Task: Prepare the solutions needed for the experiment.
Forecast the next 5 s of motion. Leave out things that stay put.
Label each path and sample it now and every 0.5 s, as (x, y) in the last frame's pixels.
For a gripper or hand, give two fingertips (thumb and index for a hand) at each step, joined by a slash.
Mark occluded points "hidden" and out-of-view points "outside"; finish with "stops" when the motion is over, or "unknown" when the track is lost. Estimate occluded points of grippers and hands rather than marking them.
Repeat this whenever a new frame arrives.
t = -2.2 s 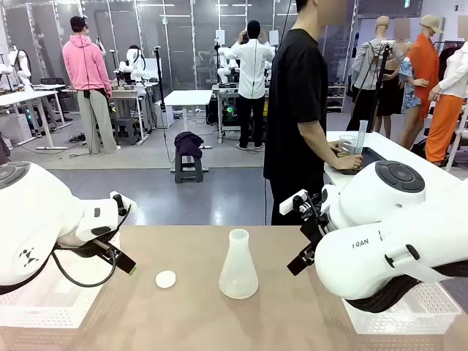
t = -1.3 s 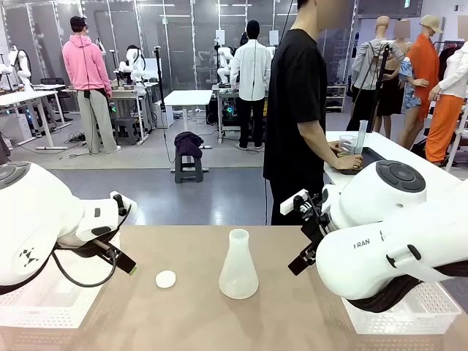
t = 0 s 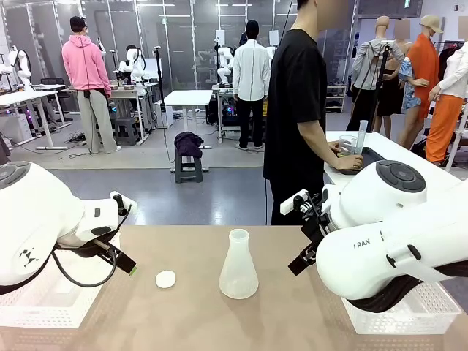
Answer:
plastic graduated cylinder: (360, 144) (360, 144) (360, 144) (360, 144) hidden hidden hidden (237, 142) (212, 154) (204, 166) (196, 172)
clear measuring beaker with handle: (347, 147) (347, 147) (347, 147) hidden hidden (345, 139) (316, 141) (284, 145) (265, 159) (261, 173) (259, 175)
hand on the left: (359, 155)/(363, 159) (359, 155)/(363, 159) (358, 156)/(362, 159) (357, 155)/(362, 159) (346, 153)/(350, 158) (329, 150)/(332, 157) (284, 149)/(287, 156) (241, 151)/(242, 160) (219, 162)/(216, 174) (211, 174)/(206, 188) (203, 181)/(199, 195)
hand on the right: (341, 149)/(351, 147) (341, 149)/(351, 147) (341, 149)/(351, 147) outside outside (336, 137)/(350, 140) (307, 139)/(322, 142) (276, 144)/(292, 148) (260, 159)/(275, 167) (255, 174)/(271, 185) (252, 176)/(269, 186)
robot's left gripper: (132, 270)/(109, 254) (133, 269)/(109, 253) (146, 239)/(120, 228) (149, 200)/(127, 206) (126, 170)/(122, 197) (121, 168)/(126, 200) stops
robot's right gripper: (316, 251)/(292, 270) (315, 249)/(291, 268) (299, 221)/(271, 234) (299, 187)/(274, 177) (300, 183)/(292, 149) (299, 187)/(294, 152) (299, 187)/(295, 152) (300, 191)/(293, 157) (338, 209)/(317, 184) (369, 198)/(345, 171) (369, 199)/(344, 172)

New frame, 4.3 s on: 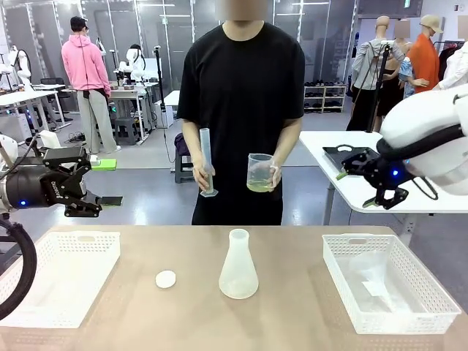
plastic graduated cylinder: (207, 163) (199, 169) (191, 175) (184, 181) (186, 184) (186, 186) (191, 189) (195, 191) stops
clear measuring beaker with handle: (262, 173) (260, 175) (258, 176) (256, 178) (258, 181) (261, 187) (263, 190) stops
hand on the left: (214, 172)/(208, 186) (206, 178)/(201, 192) (199, 185)/(194, 199) (192, 191)/(187, 205) (195, 192)/(191, 208) (195, 195)/(190, 211) (201, 197)/(197, 214) (204, 199)/(201, 216) stops
hand on the right: (256, 173)/(271, 185) (253, 175)/(270, 185) (250, 177)/(268, 186) (247, 179)/(266, 186) (248, 181)/(268, 189) (249, 187)/(270, 196) (248, 189)/(272, 199) (247, 190)/(273, 201) stops
robot's right gripper: (361, 205)/(338, 180) (370, 197)/(346, 170) (373, 204)/(345, 180) (382, 203)/(349, 188) (373, 204)/(341, 196) (376, 205)/(347, 204) (378, 203)/(365, 217) (377, 204)/(366, 218) (370, 218)/(374, 236) (374, 233)/(384, 251) (371, 247)/(383, 264)

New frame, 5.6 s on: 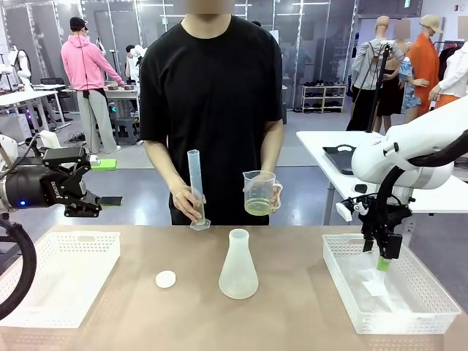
translucent plastic funnel: (372, 275) (372, 274) (373, 272) (371, 259) (370, 246) (365, 223) (350, 176) (350, 176) (349, 174) (347, 173) (303, 176)
robot's right gripper: (366, 254)/(380, 270) (366, 261)/(377, 272) (369, 266)/(375, 273) (372, 269)/(372, 270) (373, 259)/(373, 260) (368, 223)/(369, 224) (351, 176)/(350, 178) (351, 179)/(350, 180) (348, 175)/(348, 177) (348, 176)/(348, 177) (303, 180)/(303, 182)

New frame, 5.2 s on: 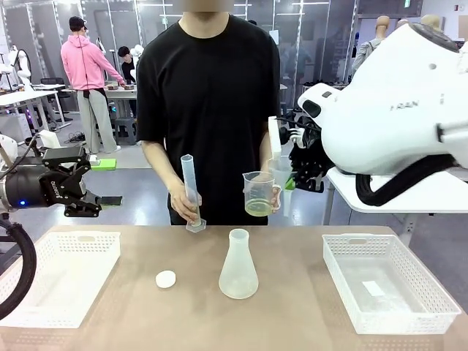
translucent plastic funnel: (285, 178) (259, 183) (236, 189) (233, 188) (233, 190) (237, 194) (237, 201) (236, 208) (237, 228) stops
clear measuring beaker with handle: (261, 194) (260, 193) (259, 193) (259, 193) (258, 192) (262, 193) (263, 193) (263, 193) (263, 192) (275, 188) (284, 185)
hand on the left: (201, 201)/(197, 217) (200, 201)/(195, 218) (200, 201)/(196, 217) (200, 201)/(196, 217) (200, 200)/(195, 216) (201, 200)/(197, 216) (201, 200)/(197, 216) (201, 200)/(197, 216) (200, 200)/(196, 216) (195, 197)/(190, 212) (191, 195)/(186, 210)
hand on the right: (244, 191)/(271, 203) (244, 191)/(270, 203) (244, 191)/(270, 202) (244, 191)/(271, 202) (244, 190)/(270, 201) (246, 191)/(273, 202) (246, 191)/(274, 203) (247, 191)/(276, 204) (247, 190)/(276, 203) (257, 186)/(288, 199) (265, 184)/(298, 196)
robot's right gripper: (288, 185)/(288, 187) (263, 193)/(264, 195) (241, 198)/(241, 201) (236, 197)/(236, 199) (236, 199)/(237, 202) (239, 201)/(240, 203) (241, 207)/(241, 209) (238, 212)/(239, 219) (239, 209)/(242, 222) stops

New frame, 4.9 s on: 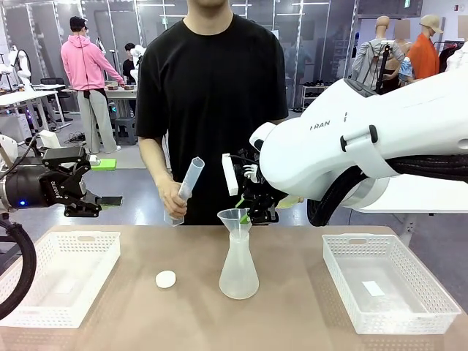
clear measuring beaker with handle: (284, 185) (283, 185) (282, 184) (282, 184) (283, 185) (279, 192) (278, 193) (277, 193) (277, 192) stops
hand on the left: (191, 195)/(186, 210) (191, 195)/(186, 209) (191, 195)/(186, 210) (189, 188)/(186, 208) (187, 188)/(182, 207) (190, 189)/(181, 206) (191, 189)/(180, 204) (191, 188)/(178, 202) (190, 186)/(177, 200) stops
hand on the right: (265, 184)/(298, 196) (264, 184)/(298, 197) (263, 183)/(296, 194) (263, 184)/(299, 190) (268, 181)/(302, 181) (271, 176)/(297, 186) (272, 176)/(293, 186) (272, 177)/(290, 185) (270, 176)/(287, 184) (267, 175)/(285, 182) (263, 174)/(282, 180)
robot's right gripper: (239, 209)/(242, 221) (239, 208)/(242, 221) (242, 205)/(244, 218) (300, 189)/(300, 201) (330, 200)/(326, 205) (333, 208)/(327, 206) (333, 208)/(326, 206) (333, 201)/(328, 190) (336, 197)/(332, 182) (336, 200)/(331, 173) (336, 200)/(331, 173)

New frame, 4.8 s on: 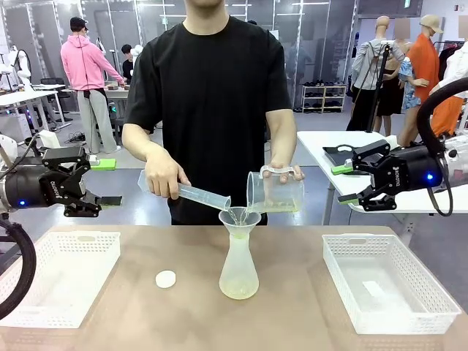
plastic graduated cylinder: (184, 192) (185, 190) (187, 187) (189, 185) (198, 191) (190, 189) (215, 184) (264, 178) (307, 188) (340, 223) (349, 231)
clear measuring beaker with handle: (275, 191) (273, 190) (266, 189) (263, 190) (275, 178) (279, 176) (300, 181) (334, 190) (361, 209) (376, 243) (380, 250)
hand on the left: (190, 184)/(176, 198) (191, 182)/(176, 196) (194, 180)/(177, 192) (197, 179)/(179, 190) (199, 183)/(191, 200) (194, 187)/(193, 205) (219, 184)/(222, 203) (266, 176)/(273, 195) (308, 185)/(314, 204) (341, 219)/(341, 236) (282, 212)/(278, 225)
hand on the right: (265, 175)/(284, 181) (260, 172)/(278, 178) (249, 173)/(265, 175) (244, 176)/(258, 177) (256, 179)/(291, 172) (260, 176)/(293, 177) (281, 178)/(312, 184) (316, 184)/(347, 191) (342, 201)/(375, 205) (354, 235)/(392, 232) (324, 217)/(346, 219)
robot's right gripper: (337, 200)/(331, 173) (336, 200)/(331, 173) (336, 200)/(331, 173) (336, 200)/(331, 173) (336, 200)/(331, 173) (336, 200)/(331, 173) (336, 200)/(330, 173) (320, 191)/(310, 168) (303, 189)/(285, 177) (300, 193)/(277, 182) (298, 193)/(276, 182)

